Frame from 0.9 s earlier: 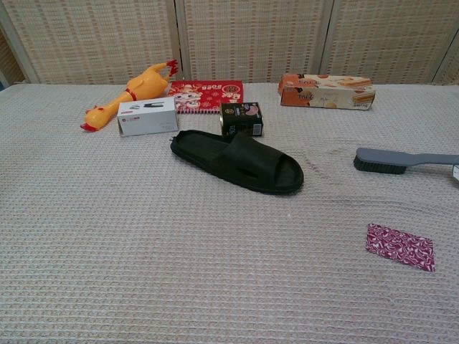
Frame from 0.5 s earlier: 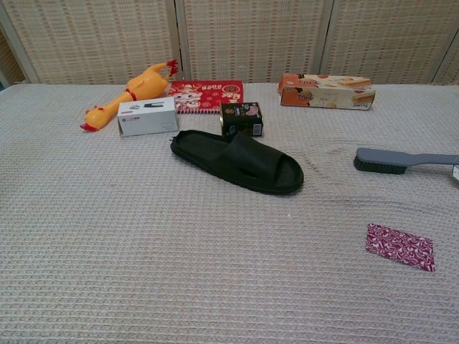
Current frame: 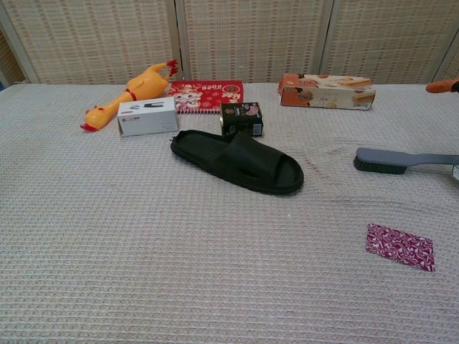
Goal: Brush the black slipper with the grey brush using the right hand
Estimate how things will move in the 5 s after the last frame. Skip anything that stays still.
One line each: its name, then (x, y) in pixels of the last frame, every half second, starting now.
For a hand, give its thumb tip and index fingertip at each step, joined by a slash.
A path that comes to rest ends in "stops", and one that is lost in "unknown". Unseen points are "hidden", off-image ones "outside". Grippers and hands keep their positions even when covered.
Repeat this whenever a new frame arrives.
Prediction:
grey brush: (415, 161) (415, 161) (415, 161) (415, 161) (415, 159) (413, 151) (413, 118) (347, 116) (307, 139) (273, 141) (285, 143)
right robot hand: (458, 133)/(427, 88) (417, 170)/(387, 125) (401, 171)/(383, 148) (396, 169)/(385, 150) (393, 169)/(384, 149) (389, 160)/(383, 139) (392, 125)/(384, 102) (328, 125)/(318, 102) (290, 149)/(281, 128) (258, 150)/(248, 128) (268, 153)/(258, 131)

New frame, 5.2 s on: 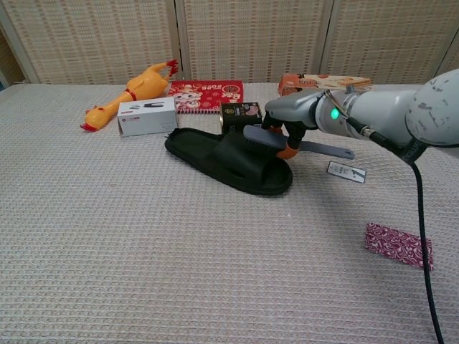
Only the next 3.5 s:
grey brush: (294, 144) (272, 138) (282, 138) (291, 137) (345, 150) (398, 166) (395, 170) (392, 172)
right robot hand: (277, 155)/(267, 133) (257, 150)/(248, 128) (265, 149)/(256, 127) (274, 148)/(265, 126) (326, 160)/(315, 137) (381, 178)/(358, 151) (397, 187)/(359, 150) outside

